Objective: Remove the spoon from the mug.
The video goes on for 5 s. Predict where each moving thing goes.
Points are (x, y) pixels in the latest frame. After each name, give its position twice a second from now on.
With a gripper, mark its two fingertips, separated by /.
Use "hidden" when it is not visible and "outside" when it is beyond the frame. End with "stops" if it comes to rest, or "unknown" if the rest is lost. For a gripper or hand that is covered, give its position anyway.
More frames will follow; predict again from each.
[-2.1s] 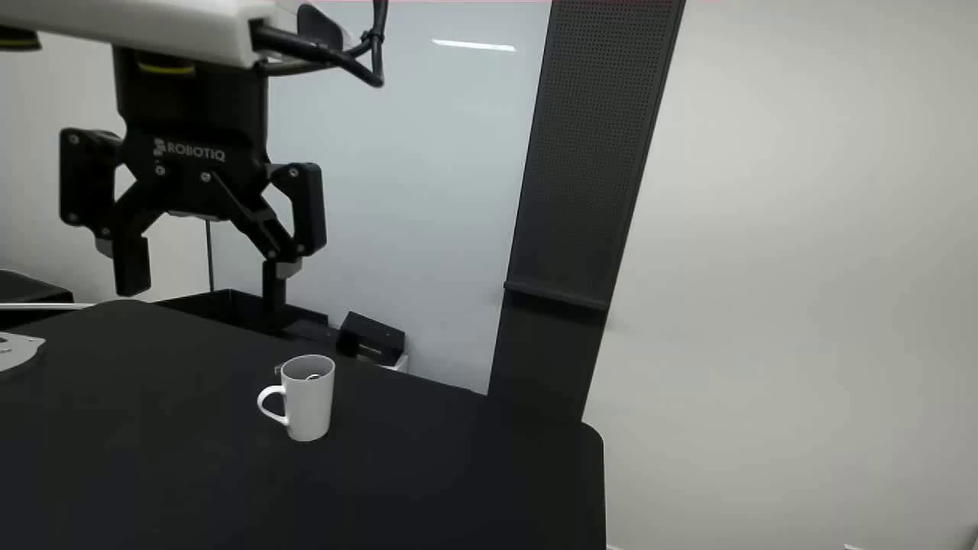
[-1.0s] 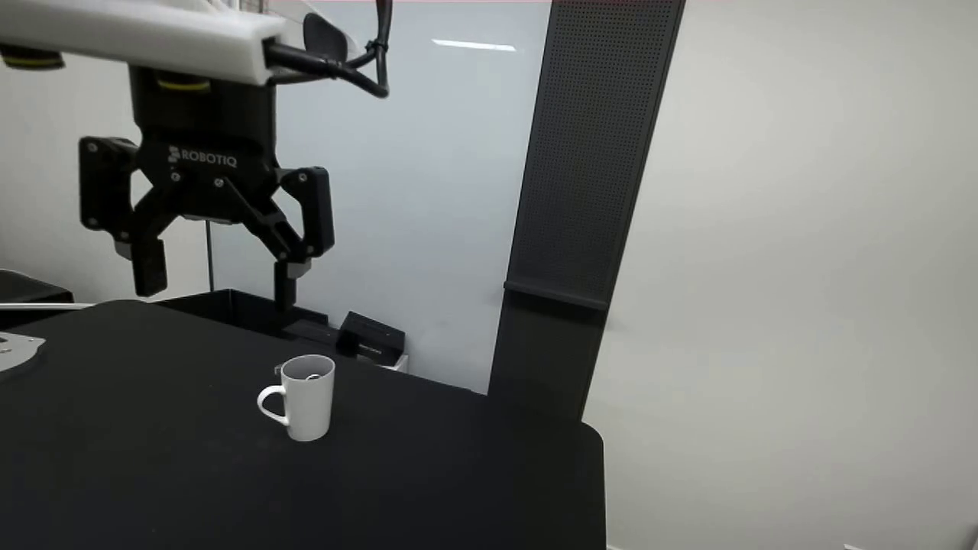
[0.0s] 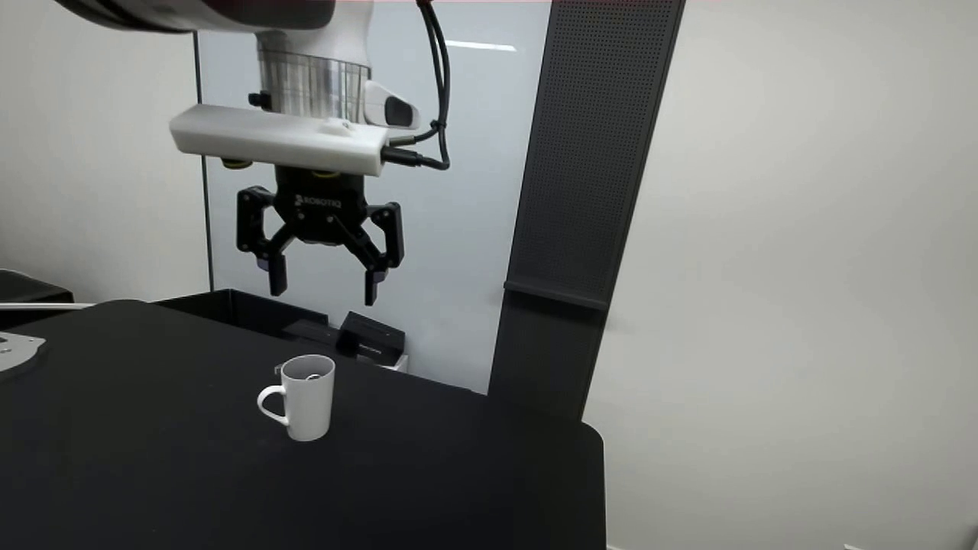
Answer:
gripper: (368, 301)/(284, 293) (408, 311)/(345, 296) (401, 322)/(358, 298) (356, 313)/(331, 278) (337, 311)/(318, 274) (324, 328)/(307, 290) (321, 336)/(304, 298) (321, 336)/(304, 297) (321, 340)/(303, 302) (328, 353)/(310, 315) (331, 368)/(314, 329)

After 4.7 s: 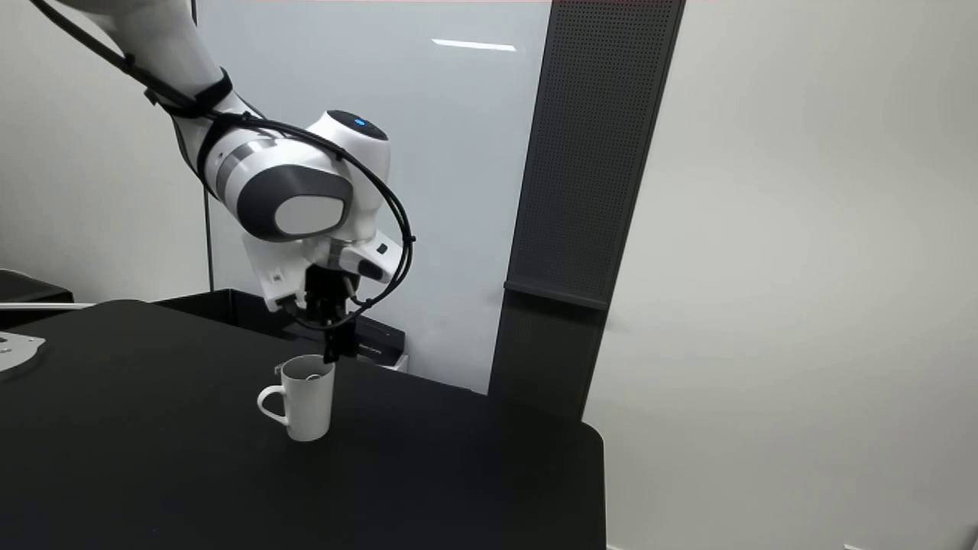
white plastic spoon: (312, 402) (312, 402) (312, 402) (312, 402) (312, 402) (312, 402) (312, 402) (315, 393) (321, 377) (332, 353) (343, 329)
gripper: (330, 361)/(313, 322) (330, 372)/(314, 333) (326, 378)/(310, 339) (324, 382)/(308, 343) (323, 387)/(307, 348) (321, 388)/(308, 356) (317, 381)/(312, 369) (318, 368)/(317, 366) (322, 345)/(321, 343) (323, 296)/(322, 295) (326, 267)/(325, 265)

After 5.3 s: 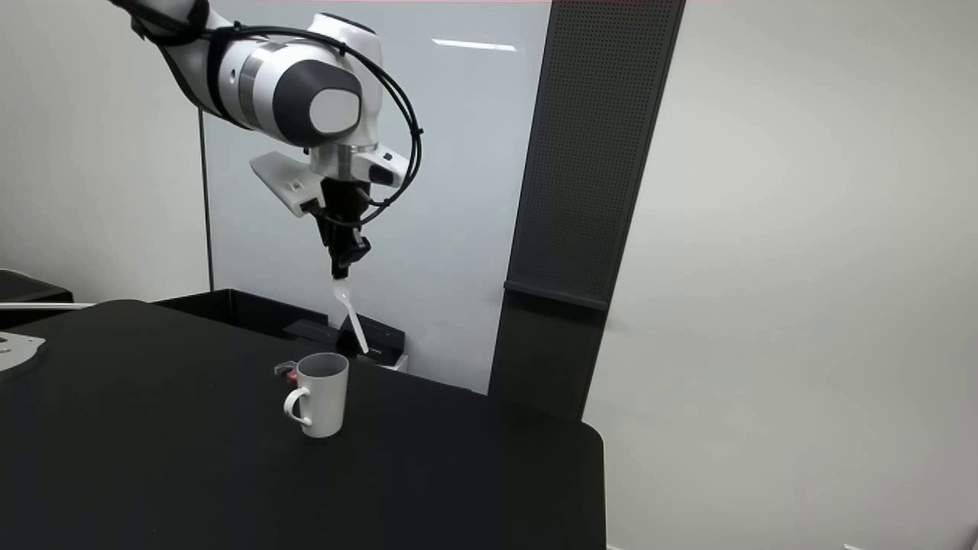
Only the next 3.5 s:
white plastic spoon: (350, 313) (366, 370) (382, 427) (395, 480) (401, 504) stops
gripper: (341, 277)/(340, 276) (352, 329)/(351, 328) (364, 394)/(363, 393) (376, 441)/(375, 441) (380, 442)/(367, 434) (360, 391)/(324, 372) (368, 384)/(319, 366) (382, 371)/(333, 356)

